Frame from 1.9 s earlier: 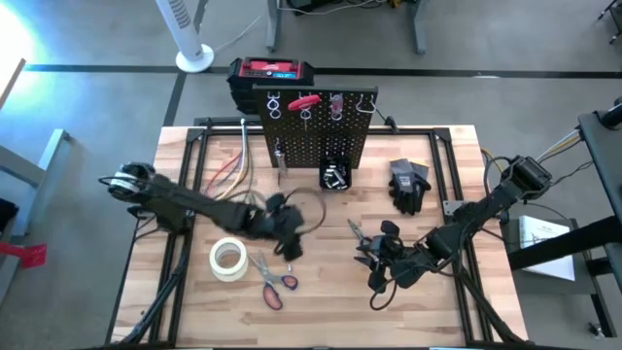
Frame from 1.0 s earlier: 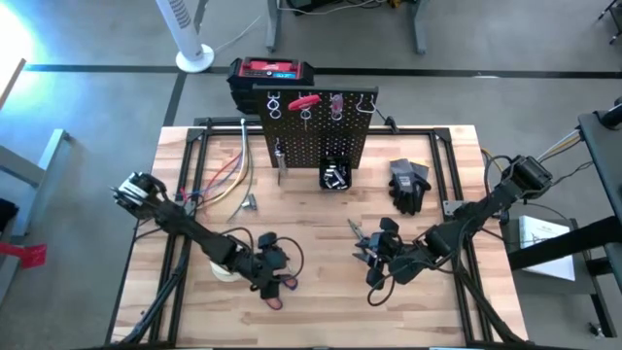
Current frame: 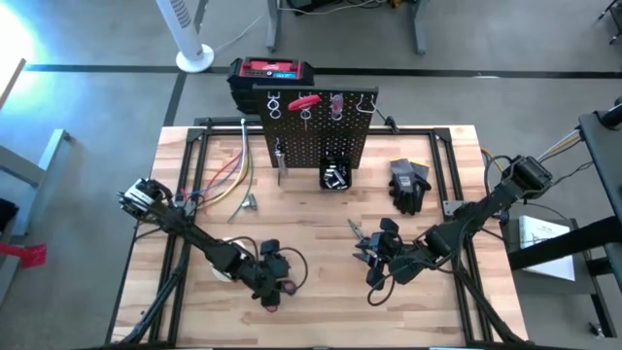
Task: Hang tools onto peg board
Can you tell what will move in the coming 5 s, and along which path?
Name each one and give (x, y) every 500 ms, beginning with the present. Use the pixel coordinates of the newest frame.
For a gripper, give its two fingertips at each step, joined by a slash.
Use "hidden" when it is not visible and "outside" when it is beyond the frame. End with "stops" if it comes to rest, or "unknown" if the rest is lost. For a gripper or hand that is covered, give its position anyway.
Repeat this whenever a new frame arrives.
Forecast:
small metal bolt: hidden hidden hidden hidden hidden hidden hidden (334, 197) (338, 180) stops
robot's left gripper: (290, 269)/(290, 281) (288, 266)/(288, 278) (289, 265)/(289, 277) (288, 264)/(287, 276) (289, 265)/(287, 277) (291, 266)/(291, 271) (306, 246)/(306, 251) (334, 195)/(335, 199) (329, 165)/(332, 170) (326, 165)/(333, 178) (322, 203)/(325, 218)
robot's right gripper: (354, 254)/(356, 247) (354, 253)/(356, 247) (354, 254)/(356, 247) (354, 254)/(356, 247) (354, 253)/(356, 247) (354, 253)/(356, 247) (354, 253)/(356, 247) (356, 258)/(357, 252) (357, 255)/(359, 249) (359, 252)/(362, 242) (370, 250)/(376, 242)

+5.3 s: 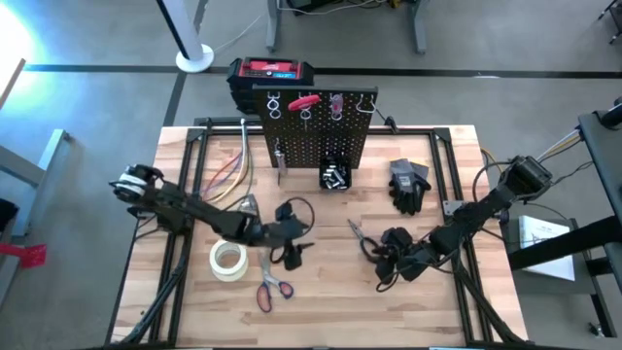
black-handled pliers: (366, 242) (366, 242) (366, 242) (366, 242) (366, 242) (366, 241) (365, 241) (354, 253) (350, 253) stops
robot's left gripper: (312, 227)/(315, 242) (305, 237)/(309, 251) (306, 241)/(309, 255) (307, 242)/(310, 257) (307, 244)/(310, 258) (307, 247)/(309, 261) (308, 243)/(311, 257) (322, 240)/(323, 256) (330, 244)/(329, 260) (332, 238)/(331, 254) (331, 246)/(331, 248)
robot's right gripper: (368, 259)/(372, 252) (367, 249)/(371, 244) (372, 247)/(377, 239) (375, 244)/(380, 237) (372, 242)/(376, 236) (373, 241)/(378, 234) (376, 238)/(377, 237) (363, 242)/(363, 241) (356, 241)/(356, 241) stops

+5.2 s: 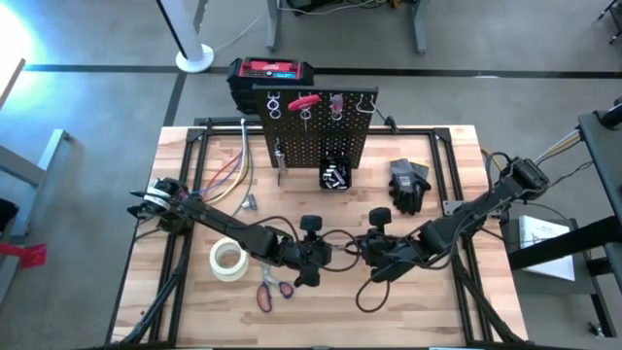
black-handled pliers: (348, 249) (344, 234) (341, 221) (343, 219) (345, 219) (351, 211) (366, 180) (381, 110) (369, 93) (365, 97) (365, 104)
robot's left gripper: (331, 245)/(331, 247) (334, 243)/(334, 243) (331, 234)/(331, 235) (339, 233)/(339, 233) (339, 233)/(339, 234) (339, 234)/(339, 234) (336, 239)/(337, 244) stops
robot's right gripper: (356, 242)/(356, 237) (369, 244)/(373, 223) (371, 238)/(374, 224) (347, 232)/(348, 217) (341, 224)/(340, 212) (336, 219)/(336, 218) (356, 178)/(356, 177) (374, 100)/(374, 99) (360, 86)/(360, 84) (356, 93)/(357, 91) (357, 95)/(359, 84)

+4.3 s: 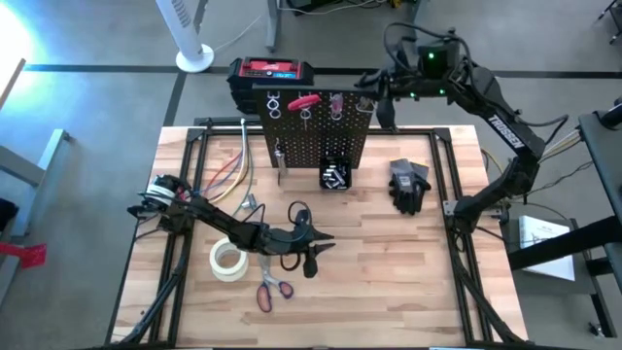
red and blue scissors: (271, 285) (271, 285) (271, 285) (271, 285) (271, 285) (271, 285) (272, 285) (267, 283) (275, 274) (285, 264) (297, 269)
robot's left gripper: (334, 238)/(335, 243) (334, 235)/(336, 240) (334, 234)/(335, 240) (306, 242)/(307, 248) (272, 288)/(271, 294) (258, 309)/(256, 315) (265, 307)/(261, 315) (269, 305)/(268, 307) (279, 300)/(279, 301) (277, 294)/(276, 294) (283, 295)/(282, 296)
robot's right gripper: (355, 89)/(355, 88) (355, 98)/(357, 91) (379, 83)/(381, 71) (399, 138)/(399, 127) (369, 196)/(368, 187) (357, 234)/(356, 228) (354, 246)/(353, 239) (354, 246)/(353, 240) (354, 245)/(353, 243) (354, 269)/(351, 261) (336, 263)/(330, 240)

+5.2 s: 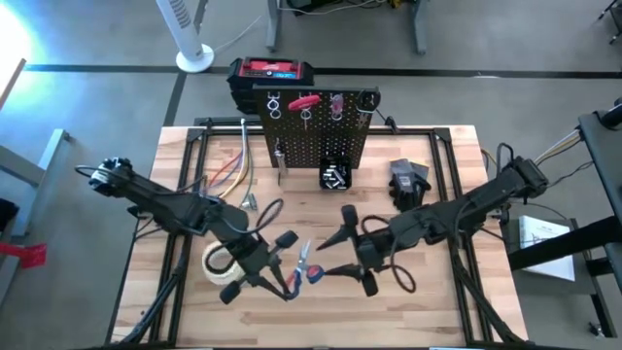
red and blue scissors: (303, 274) (307, 279) (313, 265) (315, 256) (314, 257) (311, 248) (324, 232) (347, 211) (368, 166) (387, 84) (383, 60)
robot's left gripper: (290, 296)/(288, 298) (292, 300)/(292, 300) (288, 288)/(283, 294) (300, 258)/(297, 265) (313, 264)/(309, 270) (308, 245)/(301, 262) (302, 242)/(294, 262) (283, 262)/(269, 280) (294, 247)/(288, 262) (298, 243)/(294, 256) (298, 241)/(294, 254)
robot's right gripper: (326, 272)/(319, 249) (320, 283)/(316, 276) (331, 260)/(330, 259) (325, 249)/(324, 248) (318, 249)/(318, 247) (316, 243)/(316, 241) (316, 239)/(316, 237) (333, 248)/(333, 246) (396, 152)/(396, 150) (403, 86)/(403, 84) (395, 54)/(395, 52)

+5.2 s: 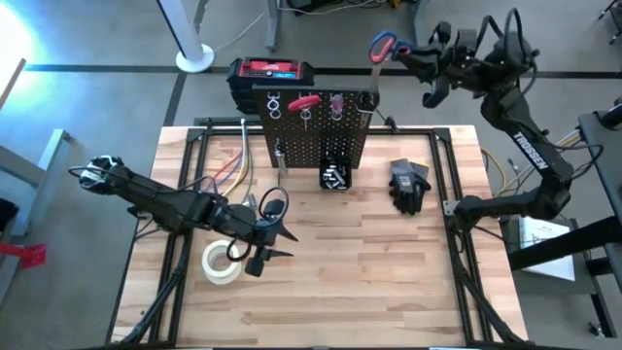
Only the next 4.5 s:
red and blue scissors: (385, 53) (377, 72) (378, 84) (371, 98) stops
robot's left gripper: (297, 240)/(293, 253) (299, 235)/(295, 248) (300, 233)/(297, 246) (300, 233)/(297, 246) (299, 234)/(296, 247) (295, 234)/(293, 247) (292, 221)/(293, 232) (264, 208)/(270, 216) (247, 200)/(253, 208) (240, 201)/(245, 208)
robot's right gripper: (399, 52)/(399, 51) (389, 69)/(389, 68) (388, 84)/(388, 83) (386, 89)/(386, 83) (400, 84)/(400, 74) (409, 131)/(407, 121) (376, 188)/(374, 182) (355, 212)/(353, 206) (342, 226)/(340, 219) (342, 226)/(341, 220)

